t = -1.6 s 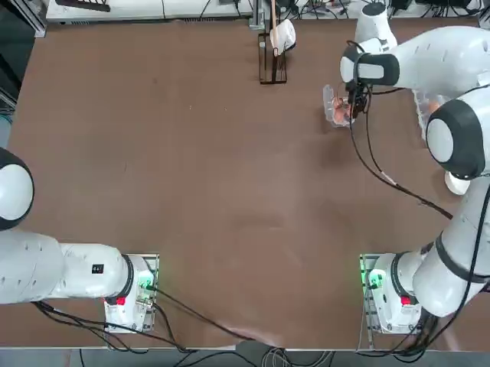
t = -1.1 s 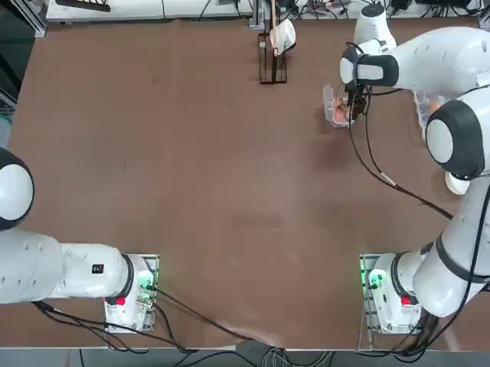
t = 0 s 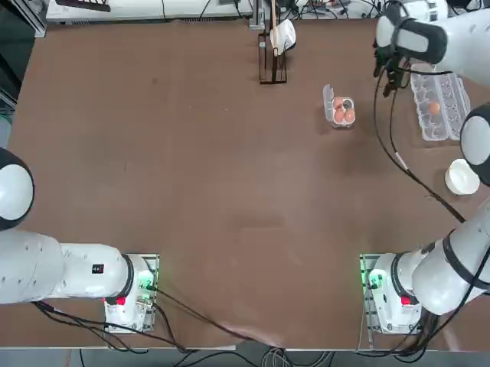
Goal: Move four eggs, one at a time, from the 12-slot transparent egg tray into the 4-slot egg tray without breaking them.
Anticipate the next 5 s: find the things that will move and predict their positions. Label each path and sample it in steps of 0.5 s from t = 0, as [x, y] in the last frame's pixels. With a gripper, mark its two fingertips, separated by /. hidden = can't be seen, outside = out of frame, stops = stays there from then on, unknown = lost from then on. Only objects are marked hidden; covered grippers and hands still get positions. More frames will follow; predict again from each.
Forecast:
brown egg: [434, 108] [434, 108] [434, 108] [434, 108] [434, 108] [434, 108] [434, 108] [434, 107] [433, 100] [432, 85] [424, 75]
right gripper: [375, 76]/[385, 96] [405, 77]/[416, 98] [424, 84]/[436, 104] [429, 91]/[440, 110] [429, 94]/[438, 113] [428, 96]/[436, 115] [429, 97]/[436, 116] [430, 99]/[436, 115] [429, 93]/[435, 108] [428, 78]/[434, 93] [418, 68]/[425, 83]

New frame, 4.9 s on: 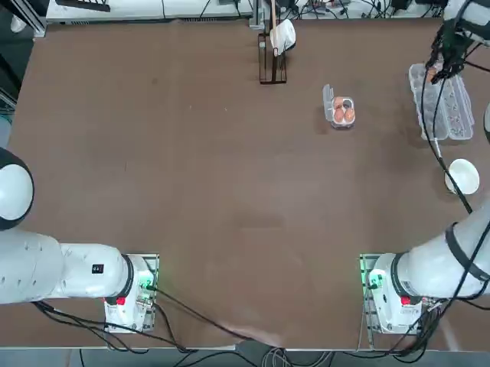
brown egg: [432, 74] [399, 78] [366, 82] [352, 89] [350, 93] [349, 96] [349, 97] [348, 99] stops
right gripper: [426, 67]/[433, 83] [394, 71]/[402, 86] [362, 74]/[370, 89] [348, 82]/[356, 95] [346, 86]/[354, 99] [346, 89]/[354, 102] [346, 90]/[354, 103] [347, 89]/[355, 103] [349, 79]/[359, 94] [351, 68]/[363, 85] [360, 53]/[376, 68]

